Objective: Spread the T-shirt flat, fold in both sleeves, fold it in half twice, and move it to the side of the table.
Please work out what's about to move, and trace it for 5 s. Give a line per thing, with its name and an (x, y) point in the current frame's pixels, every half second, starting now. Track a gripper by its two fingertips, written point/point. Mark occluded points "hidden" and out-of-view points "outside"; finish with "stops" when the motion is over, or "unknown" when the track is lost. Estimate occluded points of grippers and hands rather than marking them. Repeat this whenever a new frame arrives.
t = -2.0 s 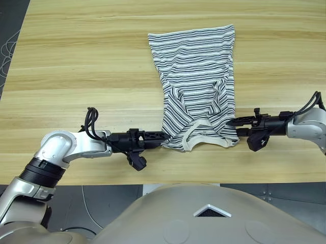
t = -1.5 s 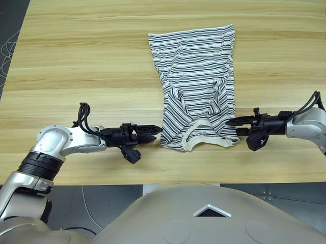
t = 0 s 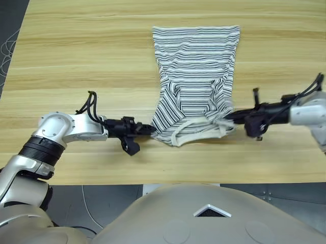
black-and-white striped T-shirt: (196, 84) (197, 82) (189, 96) (189, 91) (187, 77) (187, 75) (187, 73) (188, 72) (193, 74) (183, 82) (186, 90)
left gripper: (156, 129)/(155, 132) (166, 118)/(164, 121) (148, 133)/(147, 136) (150, 107)/(149, 111) (154, 60)/(153, 66) (148, 44)/(149, 51) (143, 28)/(146, 36) (161, 32)/(165, 37) (167, 27)/(169, 36) (165, 25)/(167, 33) (164, 21)/(166, 30)
right gripper: (223, 117)/(225, 120) (222, 114)/(224, 118) (226, 125)/(229, 128) (228, 103)/(230, 108) (227, 64)/(227, 70) (226, 53)/(227, 59) (226, 43)/(228, 48) (223, 42)/(225, 46) (221, 67)/(222, 73) (184, 100)/(186, 108) (179, 105)/(181, 113)

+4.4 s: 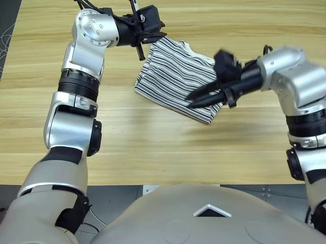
black-and-white striped T-shirt: (182, 80) (186, 88) (189, 97) (190, 100) (192, 102) (203, 110) stops
left gripper: (165, 25)/(167, 34) (164, 22)/(166, 31) (163, 18)/(166, 27) (158, 17)/(161, 25) (157, 18)/(160, 27) (158, 14)/(160, 24) (157, 32)/(158, 43) (164, 102)/(157, 113) (176, 133)/(169, 144) (186, 134)/(179, 147) (177, 140)/(169, 152)
right gripper: (185, 99)/(187, 107) (180, 104)/(182, 112) (174, 110)/(177, 118) (185, 86)/(186, 94) (199, 86)/(199, 92) (218, 82)/(217, 89) (235, 54)/(233, 64) (250, 113)/(255, 128) (238, 123)/(244, 136) (232, 128)/(240, 141) (236, 132)/(244, 144)

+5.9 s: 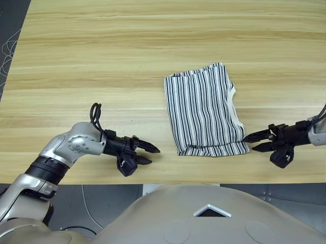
black-and-white striped T-shirt: (204, 112) (204, 112) (204, 112) (204, 112) (204, 112) (204, 112) (203, 113) (201, 113) (198, 111) (191, 120) (189, 119)
left gripper: (160, 151)/(152, 162) (164, 147)/(157, 156) (168, 141)/(160, 151) (178, 136)/(166, 150) (184, 134)/(173, 150) (187, 134)/(176, 149) (184, 139)/(178, 147) (179, 139)/(176, 143) (171, 133)/(168, 137) (163, 138)/(161, 143) (164, 125)/(163, 132)
right gripper: (242, 140)/(252, 148) (240, 137)/(249, 146) (238, 132)/(248, 144) (235, 126)/(248, 141) (228, 126)/(243, 141) (221, 126)/(238, 142) (221, 133)/(233, 143) (220, 138)/(228, 143) (216, 136)/(222, 139) (214, 135)/(221, 139) (216, 118)/(219, 125)

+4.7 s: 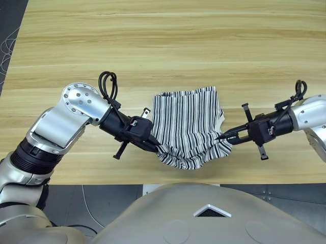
black-and-white striped T-shirt: (190, 128) (189, 113) (187, 109) (187, 106) (187, 106) (187, 106) (187, 106) (186, 106) (185, 105) (235, 83) (296, 78)
left gripper: (162, 146)/(160, 151) (166, 112)/(164, 119) (158, 95)/(158, 103) (140, 72)/(143, 77) (162, 91)/(161, 98) (184, 104)/(184, 111) (191, 110)/(191, 118) (190, 108)/(190, 115) (176, 89)/(178, 93) outside outside
right gripper: (215, 139)/(222, 143) (216, 105)/(218, 112) (209, 89)/(212, 98) (225, 75)/(223, 79) (204, 68)/(203, 76) (197, 103)/(197, 109) (199, 105)/(199, 111) (199, 105)/(199, 111) (198, 106)/(198, 112) (251, 87)/(250, 92) outside

